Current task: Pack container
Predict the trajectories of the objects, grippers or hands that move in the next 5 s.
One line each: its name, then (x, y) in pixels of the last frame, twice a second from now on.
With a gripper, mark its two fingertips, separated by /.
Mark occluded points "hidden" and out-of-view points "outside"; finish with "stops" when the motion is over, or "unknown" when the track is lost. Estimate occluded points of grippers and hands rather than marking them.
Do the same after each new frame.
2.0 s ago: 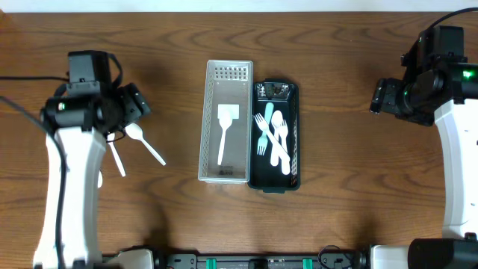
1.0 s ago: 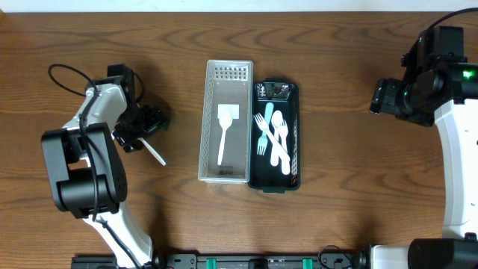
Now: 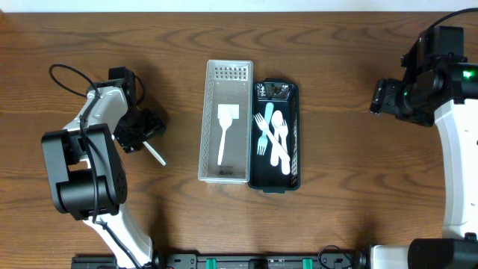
white plastic spoon: (145, 144) (148, 143) (149, 143) (161, 142) (204, 125) (228, 138) (232, 137) stops
robot's left gripper: (138, 149)/(159, 135) (145, 144)/(152, 140) (147, 143)/(150, 141) (156, 144)/(159, 143) (210, 112)/(213, 112) (217, 126)/(229, 127) (185, 101)/(212, 102) (77, 131)/(107, 110) (97, 146)/(123, 128) (107, 159)/(132, 141) (104, 159)/(128, 141)

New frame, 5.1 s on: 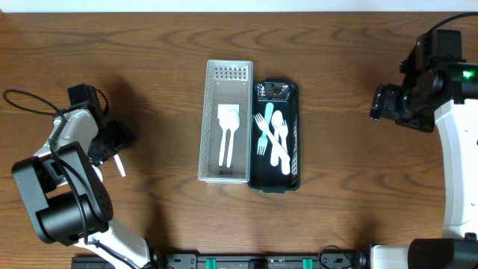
white plastic spoon: (113, 149) (113, 149) (115, 149) (133, 141) (172, 128) (224, 131) (226, 138) stops
robot's left gripper: (106, 158)/(126, 142) (112, 154)/(121, 147) (115, 152)/(118, 149) (122, 153)/(122, 152) (176, 117)/(177, 116) (222, 127)/(224, 127) (208, 130)/(227, 134) (94, 117)/(123, 109) (49, 157)/(70, 137) (75, 168)/(96, 153) (83, 169)/(100, 157)

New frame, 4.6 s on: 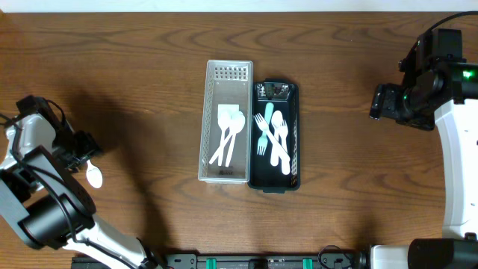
white plastic spoon: (90, 161) (90, 161) (90, 161) (110, 141) (130, 121) (174, 129) (219, 136) (229, 137) stops
robot's left gripper: (78, 170)/(99, 156) (84, 167)/(100, 158) (90, 163)/(93, 161) (92, 161)/(92, 161) (131, 115)/(132, 115) (218, 118)/(219, 118) (222, 132)/(234, 134) (155, 77)/(198, 78) (91, 42)/(134, 32) (92, 48)/(135, 41) (107, 99)/(150, 93)
robot's right gripper: (372, 109)/(405, 117) (372, 109)/(405, 117) (372, 109)/(405, 117) (372, 109)/(405, 117) (372, 109)/(405, 117) (372, 109)/(405, 117) (372, 110)/(405, 118) (367, 79)/(399, 86) (324, 9)/(370, 4) (334, 26)/(378, 19) (360, 78)/(409, 76)

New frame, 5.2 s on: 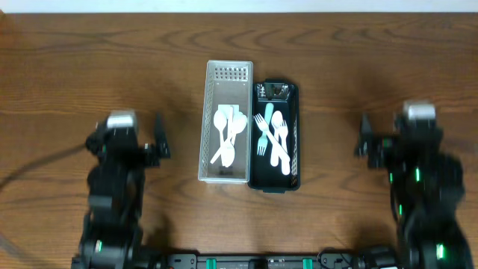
robot's left gripper: (110, 121)/(156, 117) (108, 162)/(153, 159) (117, 196)/(159, 195) (117, 199)/(159, 198) (117, 199)/(159, 198) (117, 199)/(159, 198) (117, 199)/(159, 198) (114, 180)/(157, 178) (117, 148)/(160, 145) (127, 152)/(167, 150) (127, 152)/(167, 150)
robot's right gripper: (363, 120)/(412, 119) (354, 183)/(398, 182) (353, 188)/(396, 187) (356, 159)/(403, 157) (339, 151)/(383, 142) (336, 154)/(378, 145) stops

